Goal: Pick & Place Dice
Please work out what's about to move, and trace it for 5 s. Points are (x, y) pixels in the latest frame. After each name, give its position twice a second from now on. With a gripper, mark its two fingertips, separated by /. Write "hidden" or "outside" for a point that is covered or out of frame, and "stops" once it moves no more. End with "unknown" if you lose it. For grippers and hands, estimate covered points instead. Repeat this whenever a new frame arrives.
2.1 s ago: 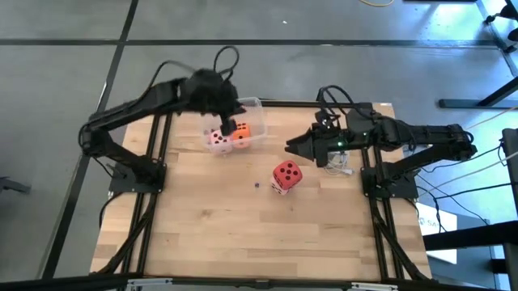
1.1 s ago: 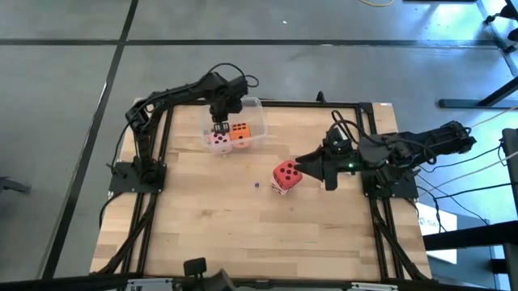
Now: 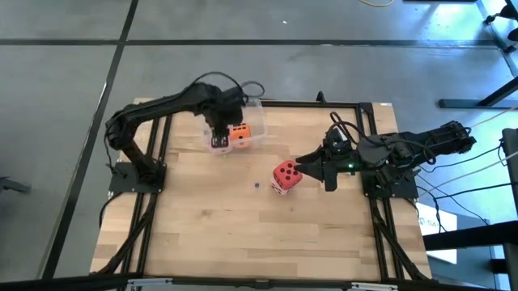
large pink die: (220, 141) hidden hidden hidden (217, 129) stops
robot's left gripper: (225, 126)/(226, 133) (214, 151)/(214, 152) (220, 144)/(220, 144) (228, 142)/(229, 143) (215, 152)/(218, 153) (212, 156)/(219, 162) (215, 155)/(221, 161) (224, 154)/(228, 161) (226, 154)/(229, 163) (225, 159)/(226, 163) (227, 168)/(227, 168)
robot's right gripper: (294, 168)/(296, 161) (295, 168)/(297, 161) (295, 168)/(297, 161) (296, 173)/(297, 165) (297, 178)/(297, 169) (299, 180)/(299, 172) (299, 177)/(299, 169) stops

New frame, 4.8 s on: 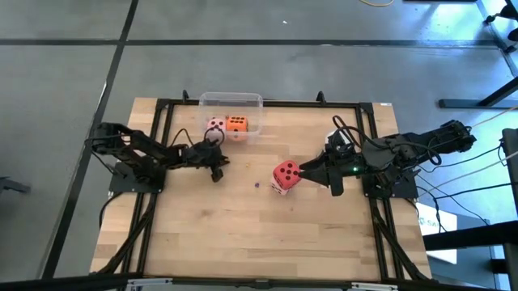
robot's left gripper: (224, 164)/(224, 165) (243, 179)/(243, 179) (250, 172)/(250, 172) (237, 125)/(238, 126) (229, 110)/(229, 111) (223, 113)/(223, 113) (224, 120)/(224, 120) (224, 118)/(225, 120) (223, 113)/(225, 123) (224, 111)/(229, 119) (231, 130)/(233, 140)

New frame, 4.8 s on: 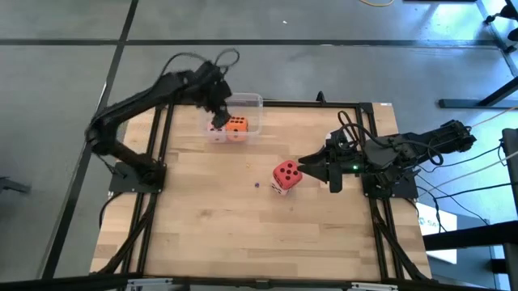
robot's left gripper: (228, 107)/(232, 117) (236, 147)/(238, 157) (230, 156)/(233, 165) (243, 162)/(244, 171) (248, 162)/(250, 170) (246, 159)/(249, 167) (248, 162)/(250, 170) (250, 169)/(251, 173) (249, 171)/(251, 178) (244, 173)/(246, 181) (240, 171)/(241, 177)
robot's right gripper: (298, 168)/(298, 161) (298, 168)/(298, 161) (297, 169)/(298, 162) (297, 170)/(298, 163) (298, 173)/(298, 165) (298, 175)/(299, 167) stops

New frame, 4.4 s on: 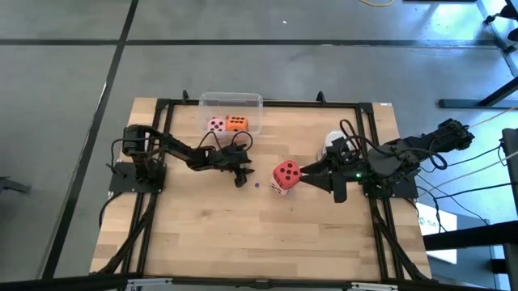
robot's left gripper: (245, 173)/(247, 181) (241, 171)/(242, 178) (238, 175)/(239, 176) (241, 176)/(241, 176) (244, 160)/(244, 160) (228, 122)/(228, 122) (220, 113)/(220, 113) (218, 120)/(218, 120) (218, 120)/(218, 121) (219, 116)/(221, 122) (216, 108)/(221, 116)

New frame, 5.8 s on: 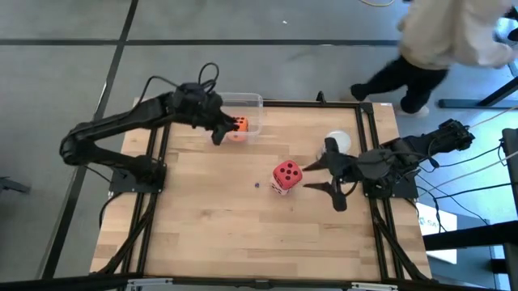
large red die: (287, 175) (287, 175) (287, 175) (287, 174) (285, 174) (285, 172) (289, 169) (294, 161) (297, 152) (286, 154) (277, 159)
robot's left gripper: (237, 121)/(239, 126) (236, 138)/(238, 144) (235, 139)/(237, 145) (233, 141)/(236, 146) (233, 142)/(236, 147) (233, 142)/(236, 147) (238, 142)/(239, 149) (235, 131)/(236, 140) (243, 140)/(240, 157) (253, 143)/(249, 168) (262, 142)/(258, 167)
robot's right gripper: (304, 186)/(303, 171) (294, 182)/(293, 162) (290, 189)/(285, 168) (292, 184)/(284, 166) (289, 182)/(284, 169) (287, 182)/(285, 170) (289, 178)/(290, 168) (291, 166)/(295, 157) (302, 153)/(306, 147) (293, 154)/(296, 149) (284, 158)/(287, 153)

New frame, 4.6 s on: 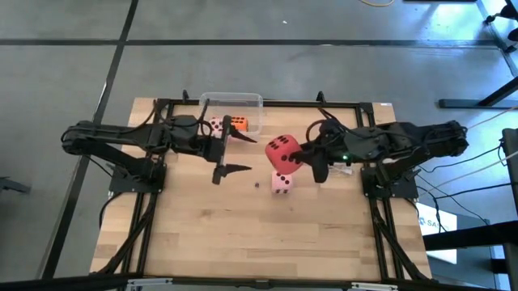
large red die: (284, 154) (275, 160) (268, 163) (261, 169) (255, 174) (255, 184) (247, 152) (235, 108) (224, 105) (217, 110) (216, 112)
robot's left gripper: (255, 143)/(251, 167) (262, 144)/(258, 168) (266, 153)/(260, 178) (265, 167)/(263, 177) (260, 178)/(257, 187) (252, 180)/(249, 188) (248, 161)/(246, 167) (232, 97)/(234, 102) (228, 104)/(229, 108) (217, 103)/(218, 107) (216, 105)/(216, 109)
robot's right gripper: (292, 154)/(295, 149) (283, 159)/(285, 154) (276, 159)/(278, 156) (268, 159)/(270, 155) (262, 161)/(263, 158) (259, 164)/(263, 156) (264, 165)/(268, 157) (288, 161)/(291, 154) (292, 168)/(295, 162) (304, 172)/(308, 167) (302, 174)/(307, 169)

